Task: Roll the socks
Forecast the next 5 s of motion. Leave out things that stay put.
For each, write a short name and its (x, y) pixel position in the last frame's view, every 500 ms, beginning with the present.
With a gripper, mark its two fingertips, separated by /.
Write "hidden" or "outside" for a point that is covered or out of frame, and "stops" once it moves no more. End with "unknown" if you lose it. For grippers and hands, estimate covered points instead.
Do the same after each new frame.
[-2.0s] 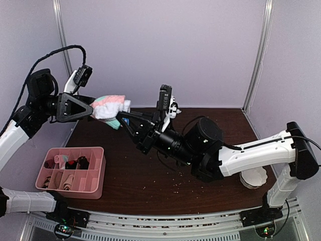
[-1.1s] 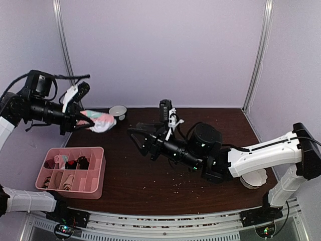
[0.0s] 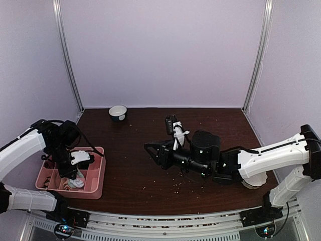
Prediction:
pink, white and mint rolled socks: (76, 180) (77, 179) (78, 180) (76, 179) (73, 179) (68, 177) (63, 173) (57, 170) (55, 166) (75, 158) (97, 147)
pink divided organizer tray: (72, 172) (72, 172) (72, 172) (70, 173) (67, 174) (66, 174) (66, 173) (66, 172) (69, 171) (89, 165) (110, 160)
robot's left gripper: (73, 175)/(74, 177) (76, 172)/(77, 174) (78, 174)/(80, 178) (78, 174)/(79, 175) (72, 176)/(73, 178) (70, 169)/(71, 170) (50, 153)/(52, 154) (45, 164)/(47, 165) (58, 162)/(60, 163) (80, 154)/(81, 156) (101, 143)/(102, 144)
robot's right gripper: (145, 146)/(151, 144) (149, 146)/(154, 144) (150, 146)/(155, 145) (150, 147)/(155, 145) (144, 149)/(150, 146) (109, 162)/(118, 159) (90, 170)/(97, 166) (92, 174)/(99, 169) (109, 185)/(116, 181) (136, 164)/(143, 161) (146, 162)/(154, 160)

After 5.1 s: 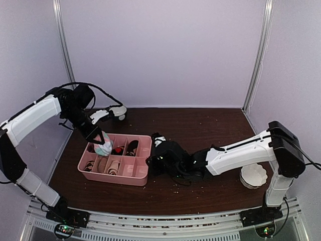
pink, white and mint rolled socks: (103, 145) (127, 154) (123, 158) (123, 159) (129, 165) (130, 167) stops
robot's left gripper: (102, 142)/(103, 143) (125, 151)/(126, 152) (120, 155)/(121, 156) (121, 156)/(122, 157) (129, 163)/(130, 164) (129, 164)/(130, 165) (130, 165)/(131, 167) (130, 166)/(131, 168) (124, 158)/(128, 166) (123, 153)/(126, 160) (129, 161)/(130, 163)
robot's right gripper: (147, 161)/(154, 159) (157, 161)/(163, 160) (159, 160)/(165, 159) (159, 160)/(165, 159) (159, 159)/(165, 159) (159, 160)/(164, 160) (161, 163)/(167, 163) (163, 161)/(171, 160) (164, 156)/(173, 156) (167, 158)/(174, 158) (168, 160)/(174, 159)

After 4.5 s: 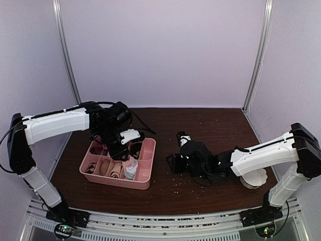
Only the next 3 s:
robot's left gripper: (123, 153)/(126, 160) (129, 161)/(130, 163) (118, 137)/(124, 151) (60, 127)/(76, 135) (76, 132)/(90, 139) (74, 131)/(90, 136) (70, 128)/(86, 132)
robot's right gripper: (167, 158)/(174, 158) (168, 160)/(174, 159) (167, 152)/(187, 151) (224, 133)/(243, 137) (258, 143)/(277, 149) (254, 139)/(273, 143) (243, 129)/(261, 131)

